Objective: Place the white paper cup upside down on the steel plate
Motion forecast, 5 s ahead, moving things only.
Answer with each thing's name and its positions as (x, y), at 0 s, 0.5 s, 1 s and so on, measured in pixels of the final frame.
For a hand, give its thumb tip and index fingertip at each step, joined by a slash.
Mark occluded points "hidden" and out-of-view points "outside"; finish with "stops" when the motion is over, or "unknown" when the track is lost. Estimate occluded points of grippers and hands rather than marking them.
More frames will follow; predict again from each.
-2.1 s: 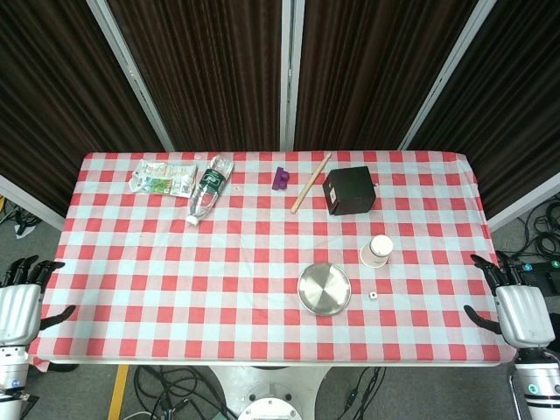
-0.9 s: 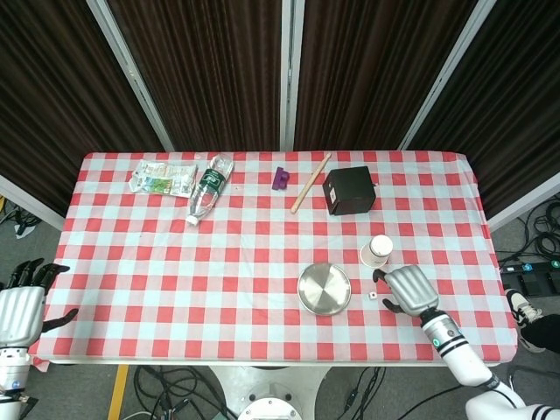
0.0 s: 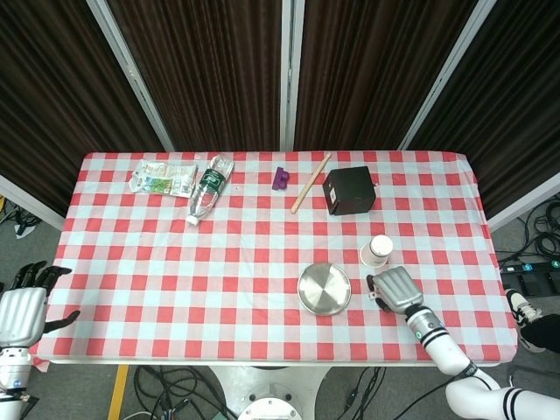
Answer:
small white die: (373, 296) (368, 291) (338, 284) (329, 283) (333, 282) (333, 282) (333, 282) hidden hidden hidden hidden
white paper cup: (376, 251) (376, 251) (376, 251) (376, 251) (376, 251) (376, 251) (370, 253) (342, 270) (330, 280) (327, 288) (326, 286)
right hand: (376, 298)/(372, 290) (373, 295)/(367, 286) (342, 289)/(335, 279) (344, 280)/(335, 259) (372, 259)/(365, 218) (383, 260)/(381, 223) (375, 259)/(371, 234) (349, 277)/(341, 251) (336, 288)/(325, 264) (333, 297)/(321, 273) (333, 294)/(320, 270)

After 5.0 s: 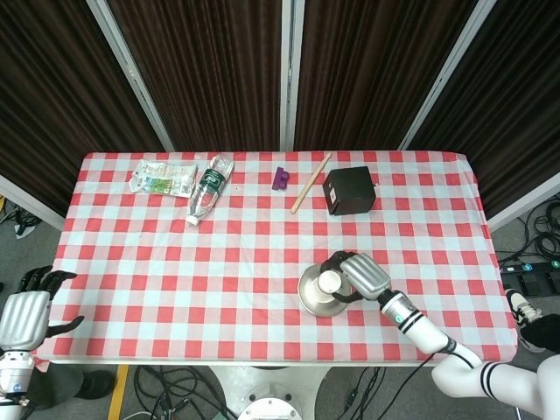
right hand: (333, 294)/(320, 270) (329, 300)/(316, 277) (330, 301)/(316, 277) (329, 298)/(315, 276) (330, 297)/(316, 274) (330, 300)/(316, 277) (330, 302)/(316, 280) (330, 305)/(315, 282) (328, 305)/(314, 283) (329, 303)/(315, 279) (330, 295)/(318, 271)

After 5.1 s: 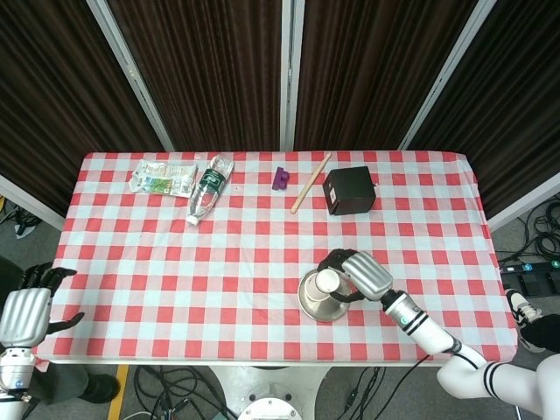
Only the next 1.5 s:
white paper cup: (321, 285) (336, 274) (351, 263) (363, 255)
right hand: (331, 294)/(318, 270) (367, 287)/(363, 255) (404, 281)/(407, 240) (433, 276)/(442, 228)

